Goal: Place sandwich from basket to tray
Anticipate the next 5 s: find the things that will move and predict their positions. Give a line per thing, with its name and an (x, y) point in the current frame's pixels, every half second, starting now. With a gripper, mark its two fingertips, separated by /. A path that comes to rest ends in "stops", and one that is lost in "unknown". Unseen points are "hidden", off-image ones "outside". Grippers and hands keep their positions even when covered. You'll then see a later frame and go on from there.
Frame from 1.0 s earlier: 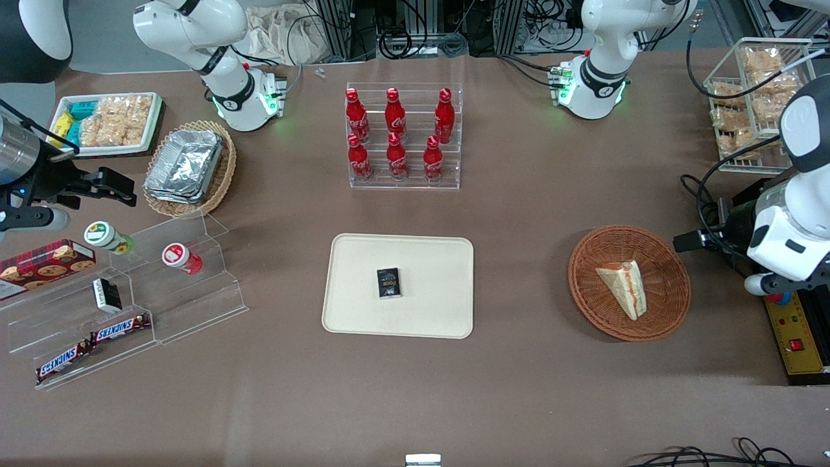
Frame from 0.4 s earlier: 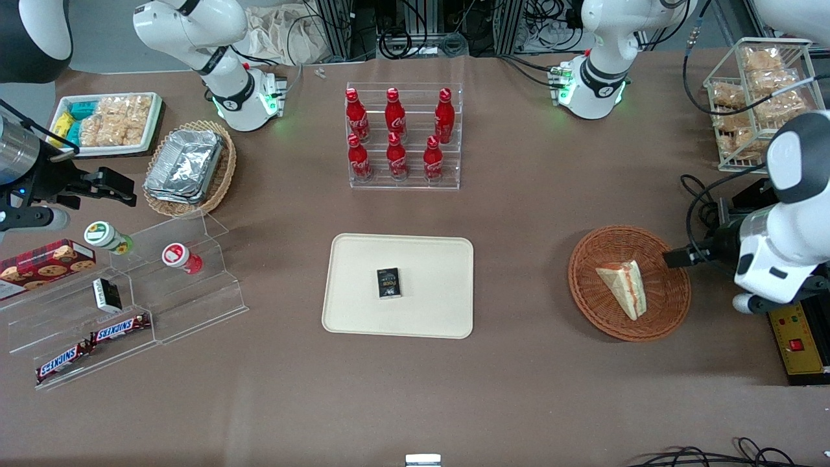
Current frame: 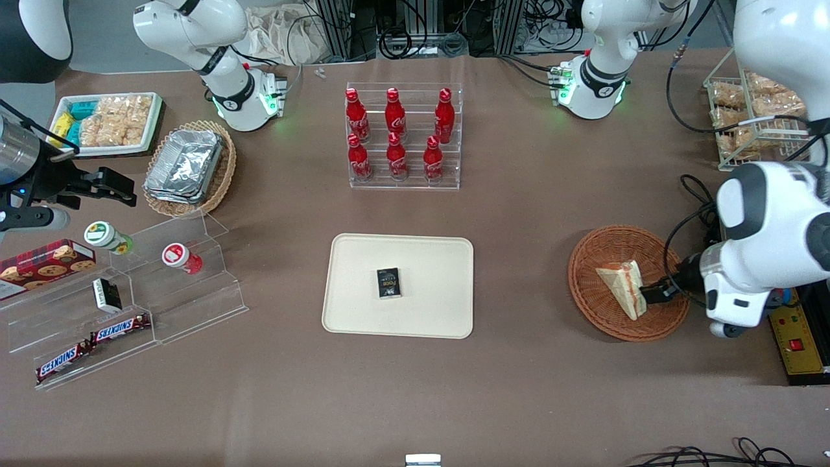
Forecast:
wrapped triangular sandwich: (624, 285) (624, 285) (624, 285) (622, 289) (647, 287) hidden hidden hidden hidden (450, 284) (450, 284)
gripper: (647, 299)/(679, 277) (624, 300)/(651, 278) (617, 294)/(645, 273) (620, 290)/(631, 282) (644, 285)/(652, 280) (575, 278)/(583, 274) (488, 284)/(496, 282) (460, 275)/(467, 274) (446, 279)/(459, 277) (441, 286)/(477, 281) (545, 296)/(585, 277)

